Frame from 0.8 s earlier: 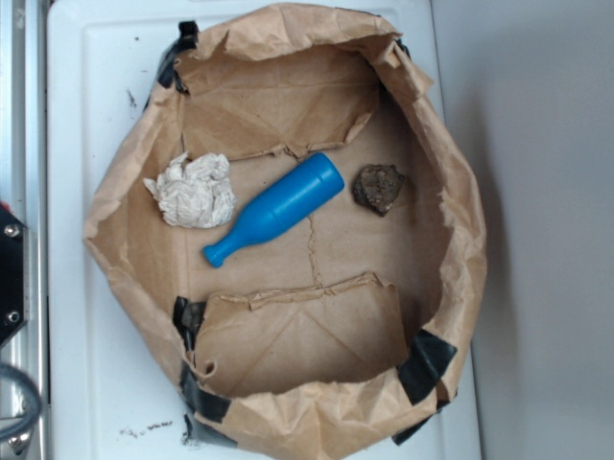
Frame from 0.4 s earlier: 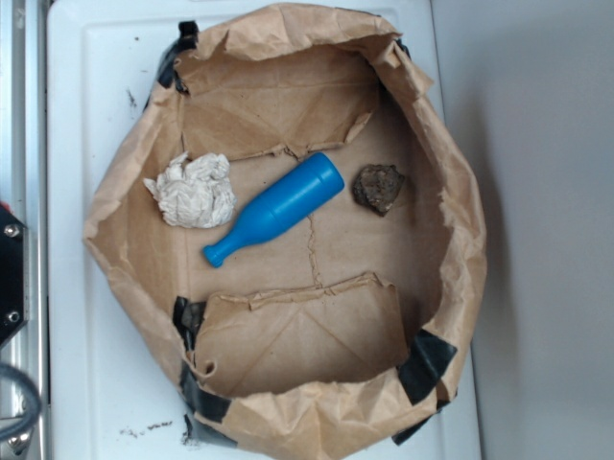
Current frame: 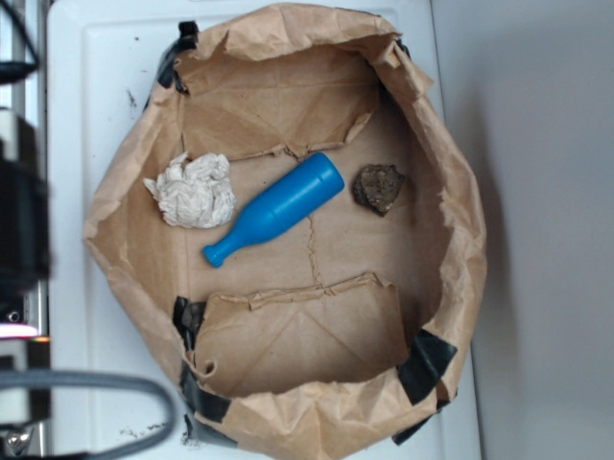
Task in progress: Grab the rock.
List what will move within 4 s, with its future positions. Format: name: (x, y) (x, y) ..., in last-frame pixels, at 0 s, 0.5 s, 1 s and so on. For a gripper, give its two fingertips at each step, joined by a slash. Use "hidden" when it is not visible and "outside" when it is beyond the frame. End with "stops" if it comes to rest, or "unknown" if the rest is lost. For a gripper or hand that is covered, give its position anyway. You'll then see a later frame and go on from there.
dark brown rock: (379, 188) hidden hidden hidden hidden (379, 188) (379, 188) (378, 191) (379, 204)
brown paper bag: (290, 232) (290, 232) (290, 232) (290, 233) (290, 236) (290, 240) stops
robot gripper: outside outside (291, 273)/(312, 157) (312, 256)/(331, 149) (347, 226)/(363, 135) (385, 228)/(386, 138) (399, 236)/(392, 146) (406, 251)/(400, 161) (402, 257)/(402, 173)

